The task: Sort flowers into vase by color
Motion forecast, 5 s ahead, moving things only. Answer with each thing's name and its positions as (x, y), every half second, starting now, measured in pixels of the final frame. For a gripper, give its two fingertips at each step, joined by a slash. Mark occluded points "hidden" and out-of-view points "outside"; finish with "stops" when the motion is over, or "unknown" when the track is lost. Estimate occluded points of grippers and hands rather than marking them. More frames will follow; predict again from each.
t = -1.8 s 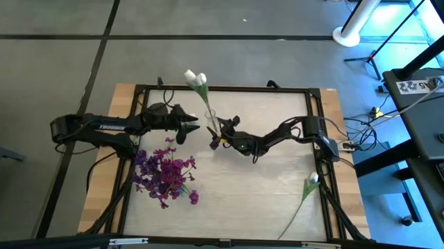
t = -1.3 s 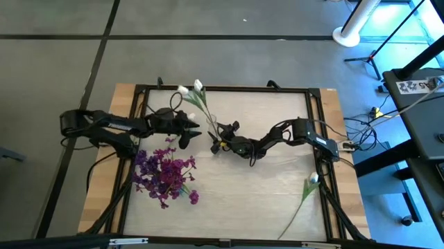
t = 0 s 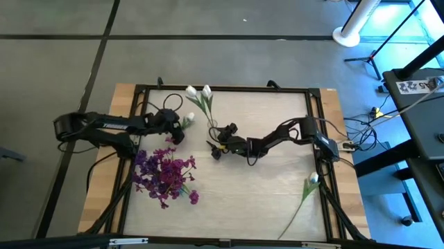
white tulip: (181, 129) (182, 129) (182, 121) (181, 104) (173, 93) (185, 94) (203, 100) (209, 108) (215, 116) (220, 118) (221, 120)
robot's left gripper: (178, 122)/(183, 128) (184, 126)/(186, 129) (188, 121)/(189, 121) (185, 99)/(185, 99) (170, 87)/(170, 87) (186, 95)/(186, 95) (204, 97)/(204, 97) (208, 105)/(208, 106) (208, 110)/(208, 116) (188, 117)/(187, 122) (189, 138)/(187, 143)
robot's right gripper: (207, 141)/(215, 129) (208, 146)/(217, 133) (213, 144)/(222, 131) (218, 139)/(228, 125) (218, 145)/(228, 130) (215, 147)/(225, 128) (218, 151)/(229, 133) (218, 152)/(229, 134) (217, 155)/(227, 140) (257, 173)/(272, 170) (295, 197)/(308, 197)

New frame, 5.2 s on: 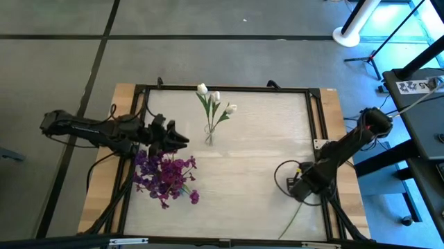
white tulip: (302, 201) (296, 205) (268, 176) (236, 133) (224, 118) (216, 116) (212, 124) (219, 127) stops
robot's left gripper: (189, 141)/(187, 146) (188, 145)/(186, 149) (189, 142)/(187, 146) (180, 133)/(178, 138) (170, 127)/(168, 131) (159, 124)/(156, 129) (150, 119)/(146, 125) (154, 129)/(151, 135) (161, 135)/(158, 141) (163, 134)/(160, 139) (166, 136)/(165, 142)
robot's right gripper: (301, 190)/(314, 190) (299, 190)/(305, 190) (265, 166)/(266, 166) (235, 118)/(235, 118) (218, 105)/(218, 104) (212, 114)/(213, 114) (207, 124)/(211, 117) (223, 134)/(230, 121) (240, 145)/(244, 135) (249, 146)/(251, 140) (258, 153)/(258, 147)

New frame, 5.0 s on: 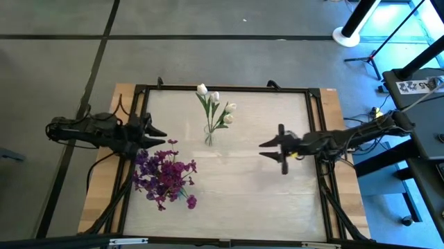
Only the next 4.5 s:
robot's left gripper: (166, 136)/(165, 142) (170, 139)/(169, 144) (172, 143)/(170, 149) (175, 141)/(174, 147) stops
robot's right gripper: (258, 153)/(258, 147) (276, 154)/(274, 148) (280, 143)/(279, 137) (278, 137)/(278, 131) (275, 138)/(276, 132) (275, 138)/(276, 132) (278, 139)/(278, 133) stops

